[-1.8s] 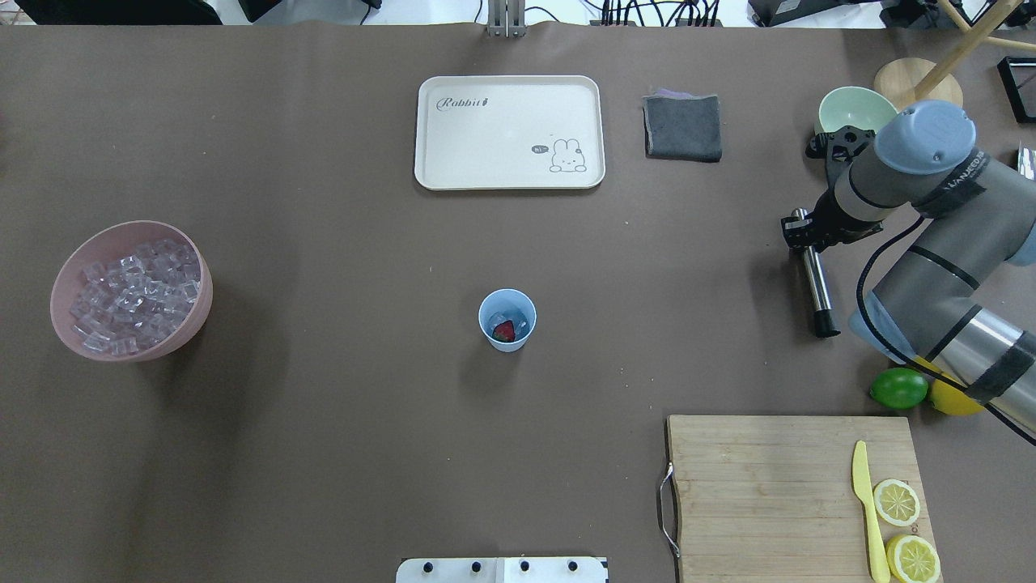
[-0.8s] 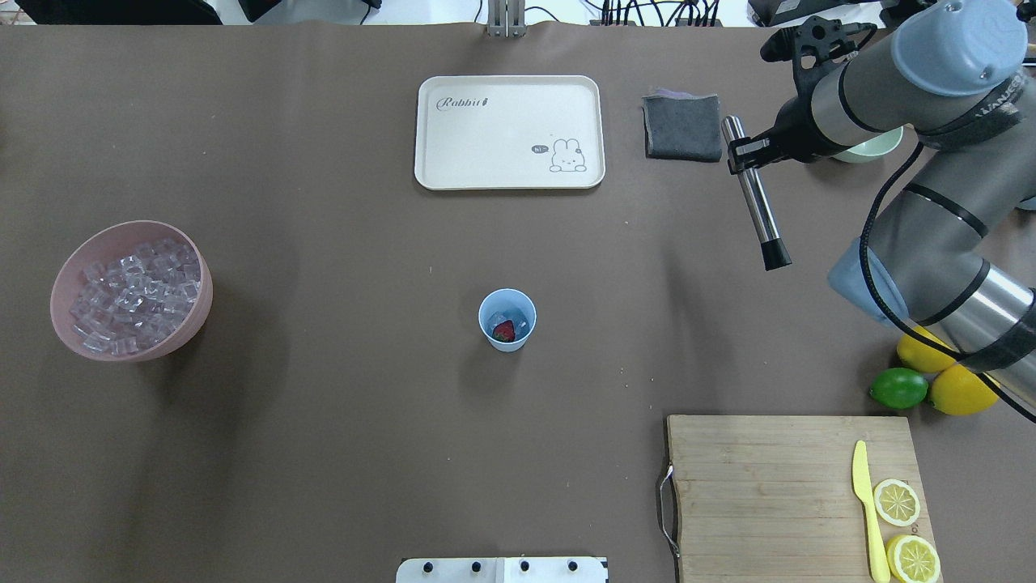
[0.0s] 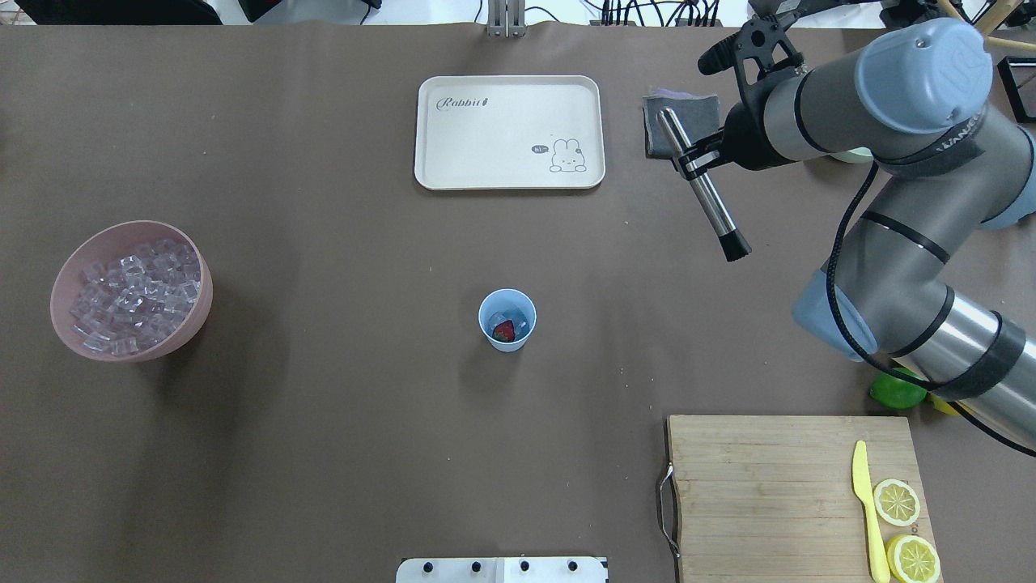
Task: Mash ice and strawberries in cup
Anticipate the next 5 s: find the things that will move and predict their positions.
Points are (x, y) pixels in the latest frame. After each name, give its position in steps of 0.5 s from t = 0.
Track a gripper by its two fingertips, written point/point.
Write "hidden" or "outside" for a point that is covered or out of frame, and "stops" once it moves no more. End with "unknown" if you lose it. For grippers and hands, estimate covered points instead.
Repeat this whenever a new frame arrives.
steel muddler with black tip: (703, 185) (619, 201) (537, 219) (481, 261) (466, 293) (471, 301) (476, 285) (480, 269) (485, 255) (490, 267) (494, 275)
robot's right gripper: (662, 164)/(678, 154) (566, 194)/(580, 181) (505, 203)/(519, 186) (453, 246)/(465, 228) (427, 283)/(437, 263) (436, 290)/(446, 270) (447, 280)/(456, 260) (443, 263)/(453, 244) (454, 239)/(464, 220) (463, 255)/(473, 238) (466, 262)/(476, 246)

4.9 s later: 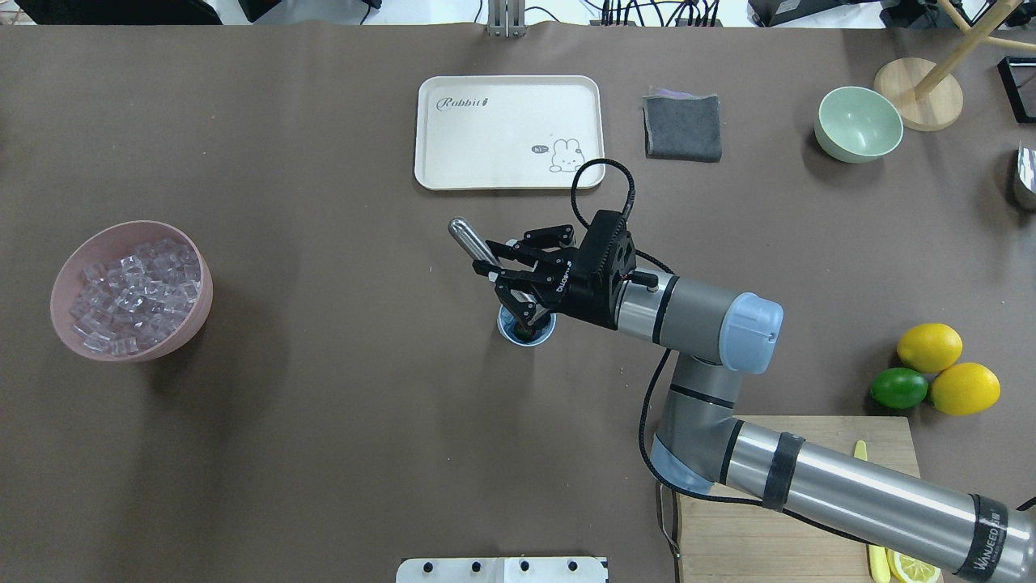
steel muddler with black tip: (495, 277) (487, 268) (480, 259) (486, 265) (481, 261) (493, 247) (518, 230) (543, 214) (668, 204) (803, 194) (831, 209)
robot's right gripper: (468, 263)/(478, 246) (451, 249)/(461, 232) (449, 241)/(460, 225) (457, 249)/(468, 233) (451, 249)/(462, 233) (426, 214)/(439, 198) (424, 184)/(443, 170) (504, 176)/(526, 170) (673, 176)/(693, 177) (774, 165)/(793, 168) (809, 185)/(826, 185)

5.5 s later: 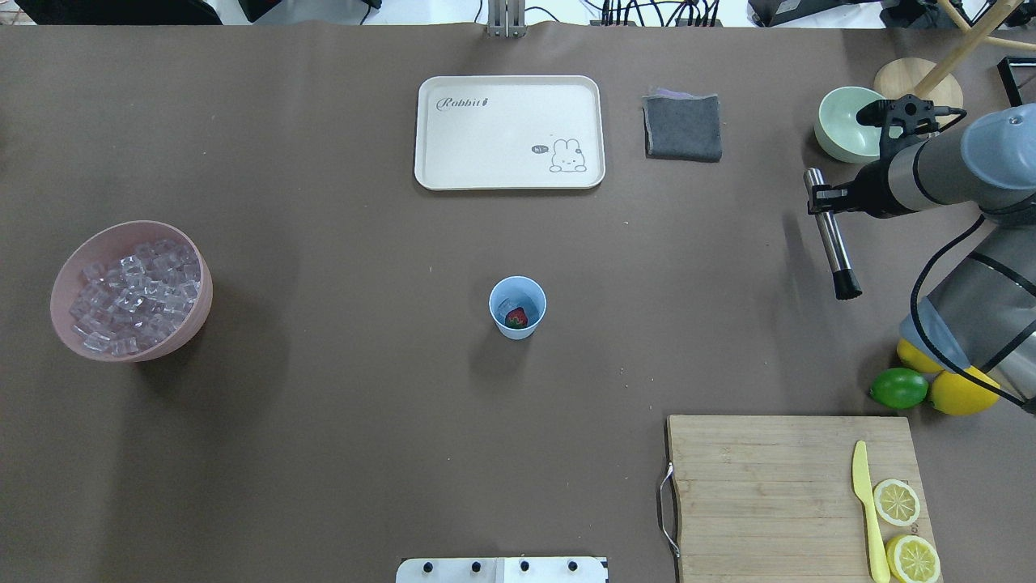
steel muddler with black tip: (832, 233) (822, 249) (813, 279) (807, 289) (804, 291) (800, 288) stops
robot's right gripper: (807, 208)/(824, 208) (799, 233)/(815, 233) (790, 255)/(807, 254) (784, 265)/(801, 264) (783, 266)/(799, 265) (774, 257)/(804, 257) (761, 250)/(818, 247) (842, 188)/(901, 180) (1015, 152)/outside outside outside

